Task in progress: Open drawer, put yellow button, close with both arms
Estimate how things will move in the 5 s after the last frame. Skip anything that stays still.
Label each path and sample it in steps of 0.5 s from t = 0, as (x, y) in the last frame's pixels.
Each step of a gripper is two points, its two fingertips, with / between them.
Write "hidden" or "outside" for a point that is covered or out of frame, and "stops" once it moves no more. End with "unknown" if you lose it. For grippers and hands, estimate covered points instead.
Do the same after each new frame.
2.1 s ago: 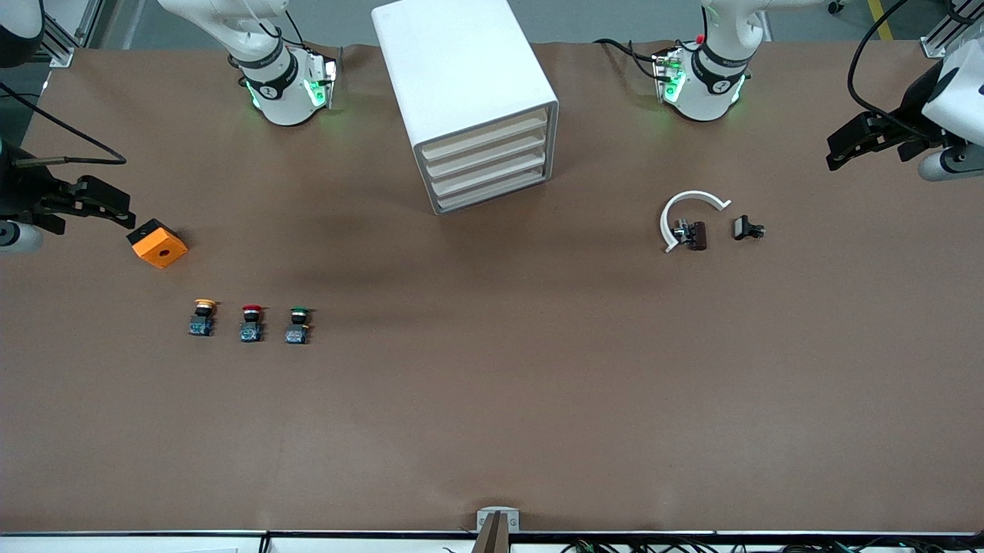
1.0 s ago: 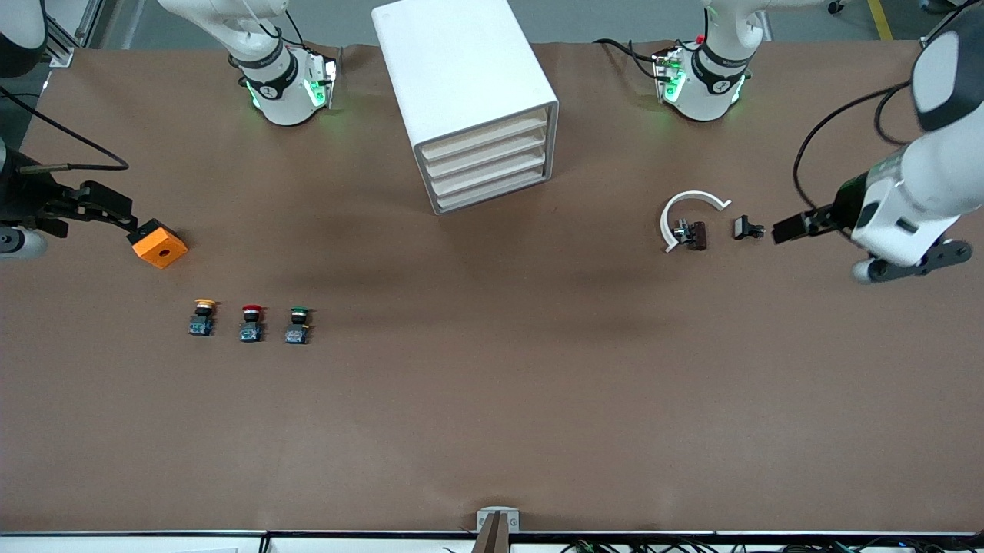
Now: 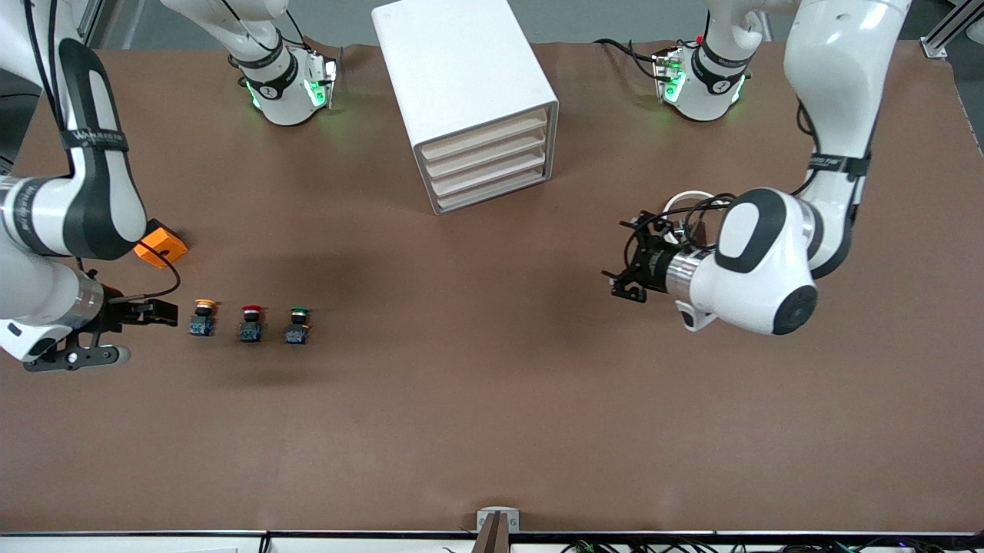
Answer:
yellow push button: (203, 316) (203, 316) (203, 316) (203, 316) (203, 316) (203, 316) (211, 302) (236, 259) (261, 216) (347, 201) (441, 190)
white drawer: (466, 83) (466, 83) (466, 83) (466, 83) (466, 83) (476, 107) (497, 156) (501, 168) (505, 180) stops
robot's left gripper: (605, 270)/(622, 225) (530, 220)/(538, 178) (502, 180)/(501, 151) (496, 153)/(496, 131) (487, 135)/(487, 123) (494, 145)/(494, 142) (519, 202)/(519, 199) (529, 242)/(528, 221) (593, 306)/(594, 264) (668, 343)/(672, 295) (704, 344)/(722, 299)
robot's right gripper: (121, 326)/(172, 321) (155, 337)/(200, 332) (167, 323)/(209, 320) (177, 321)/(217, 317) (184, 323)/(216, 320) (193, 323)/(213, 321) (191, 326)/(209, 324) (173, 289)/(194, 289) (241, 220)/(263, 226) (363, 174)/(381, 187) (470, 157)/(483, 173)

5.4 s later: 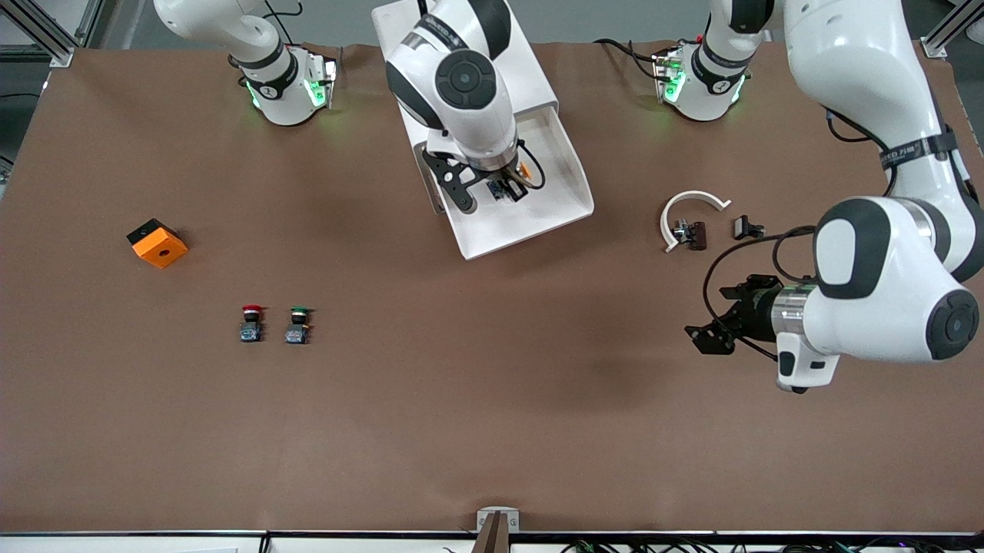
yellow push button: (510, 181) (508, 190) (507, 193) (507, 192) (507, 192) (495, 161) (487, 139) hidden hidden hidden hidden
white drawer: (506, 181) (506, 181) (506, 181) (506, 181) (506, 181) (493, 150) (482, 124) (467, 87) stops
robot's left gripper: (689, 331)/(721, 295) (672, 309)/(715, 282) (619, 305)/(669, 288) (578, 304)/(625, 292) (516, 272)/(561, 264) (492, 220)/(536, 212) (490, 180)/(534, 174) (477, 161)/(520, 155) (468, 147)/(510, 139) (501, 196)/(544, 179) (661, 295)/(704, 269)
robot's right gripper: (499, 176)/(510, 192) (494, 180)/(511, 204) (472, 174)/(499, 214) (396, 182)/(432, 219) (250, 207)/(301, 225) (163, 225)/(218, 232) (109, 241)/(166, 241) stops

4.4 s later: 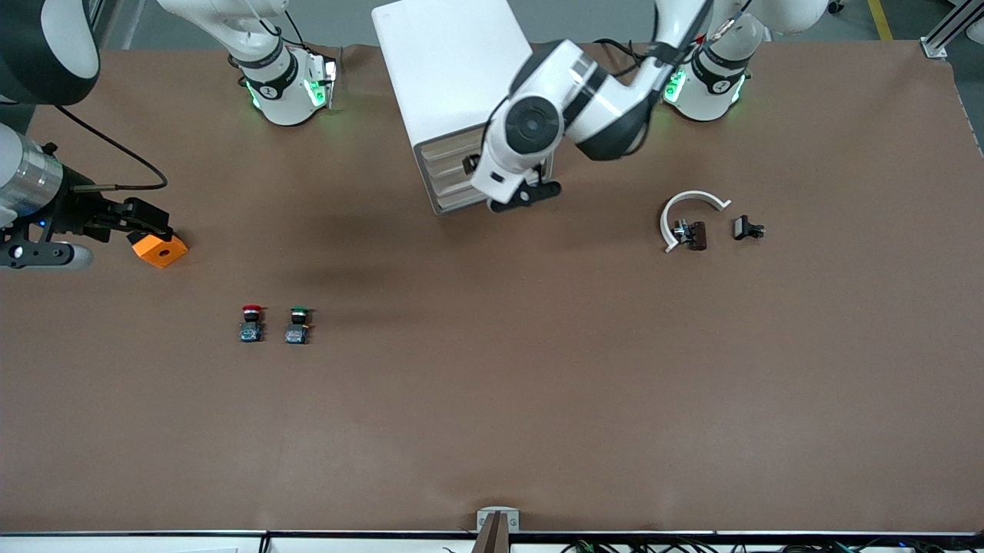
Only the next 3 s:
robot's left gripper: (479, 167)/(522, 154) (620, 280)/(660, 253) (725, 293)/(775, 269) (799, 223)/(857, 204) (802, 193)/(864, 183) (816, 186)/(880, 182) (834, 185)/(898, 180)
robot's right gripper: (111, 236)/(168, 235) (112, 237)/(169, 236) (116, 238)/(174, 236) (103, 240)/(163, 236) (81, 213)/(145, 209) (68, 206)/(133, 202) (66, 204)/(132, 201)

